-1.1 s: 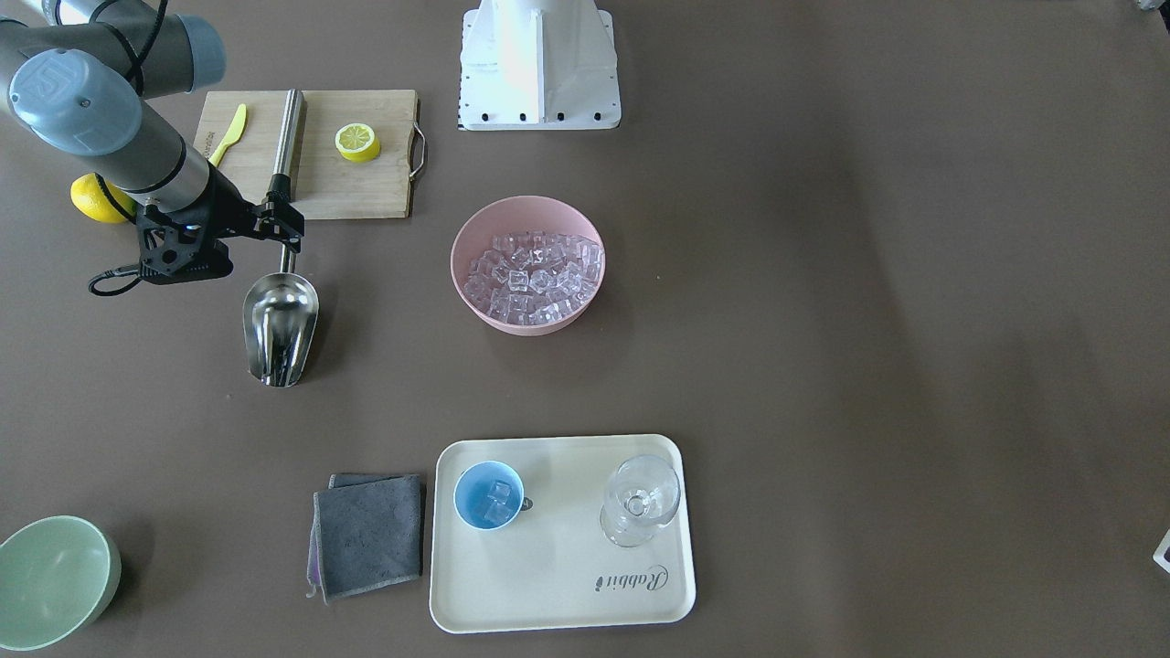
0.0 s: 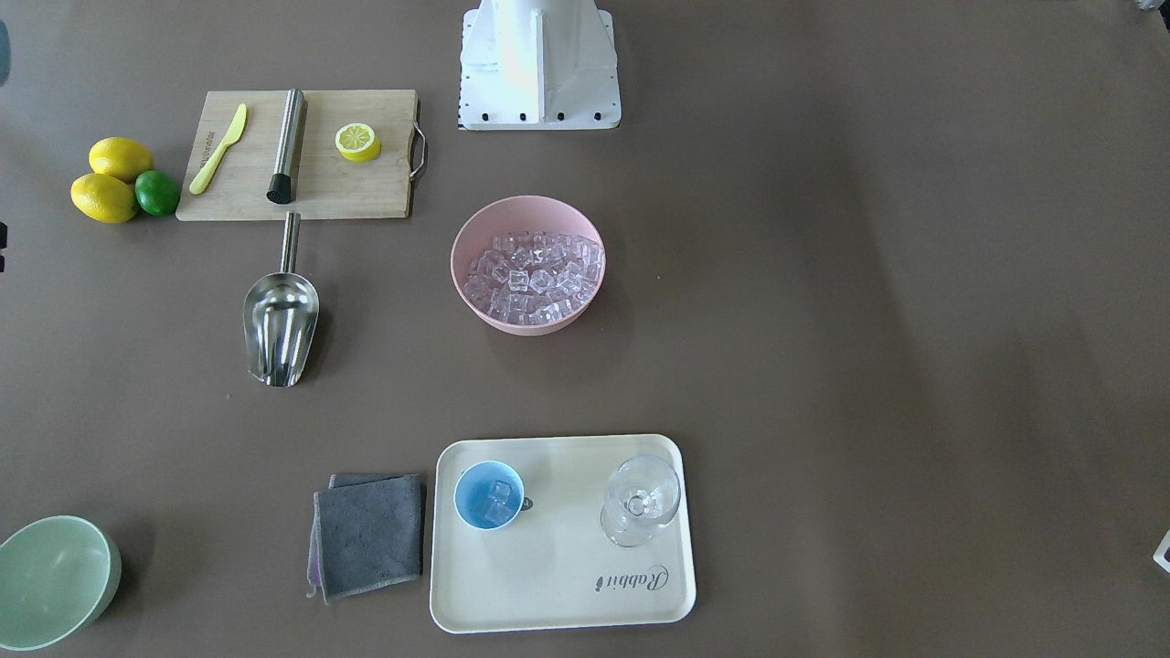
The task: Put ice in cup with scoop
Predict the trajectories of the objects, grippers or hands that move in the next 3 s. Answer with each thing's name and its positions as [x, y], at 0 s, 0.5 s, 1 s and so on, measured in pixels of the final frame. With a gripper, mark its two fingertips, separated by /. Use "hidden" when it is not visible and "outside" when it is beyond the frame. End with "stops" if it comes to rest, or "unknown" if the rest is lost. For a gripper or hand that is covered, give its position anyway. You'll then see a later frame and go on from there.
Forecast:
robot's right gripper: [34, 272]/outside outside outside outside outside stops

